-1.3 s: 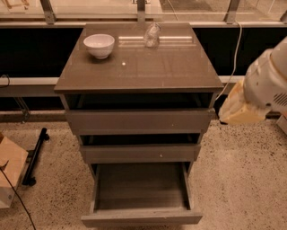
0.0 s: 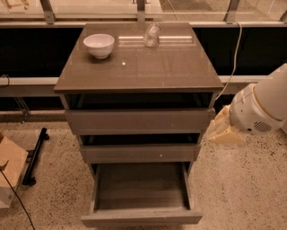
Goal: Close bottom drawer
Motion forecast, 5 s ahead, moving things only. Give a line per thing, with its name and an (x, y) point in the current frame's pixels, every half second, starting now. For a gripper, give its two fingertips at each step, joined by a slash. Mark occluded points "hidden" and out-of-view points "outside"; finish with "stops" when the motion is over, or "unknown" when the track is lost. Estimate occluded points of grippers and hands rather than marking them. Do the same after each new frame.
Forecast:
robot gripper with yellow fingers: (206, 134)/(209, 139) (198, 146)/(200, 152) (193, 154)/(195, 159) (182, 160)/(183, 165) (175, 165)/(177, 169) (171, 173)/(172, 178) (169, 185)/(170, 189) (170, 190)/(171, 194) (167, 195)/(169, 199) (164, 199)/(165, 203) (160, 204)/(161, 207)

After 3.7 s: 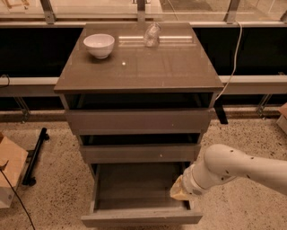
robot gripper with yellow fingers: (170, 192)/(171, 196) (166, 196)/(168, 200) (163, 201)/(164, 204) (160, 204)/(162, 208) (160, 204)/(161, 208) (160, 209)/(162, 213) (162, 214)/(163, 217) (163, 215)/(165, 218) (164, 216)/(165, 220) (164, 218)/(166, 221) (165, 219)/(166, 222)

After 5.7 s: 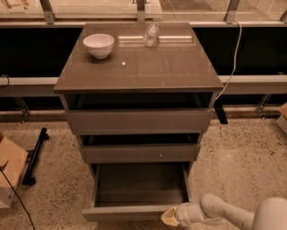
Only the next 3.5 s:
grey wooden drawer: (142, 189) (141, 183) (141, 178) (141, 175) (141, 174) (141, 171) stops
robot gripper with yellow fingers: (161, 216)/(162, 219) (154, 207)/(155, 210) (152, 199)/(152, 202) (150, 195)/(151, 198) (149, 195)/(150, 198) (148, 191)/(149, 194) (148, 189)/(148, 192) (148, 187)/(144, 199)

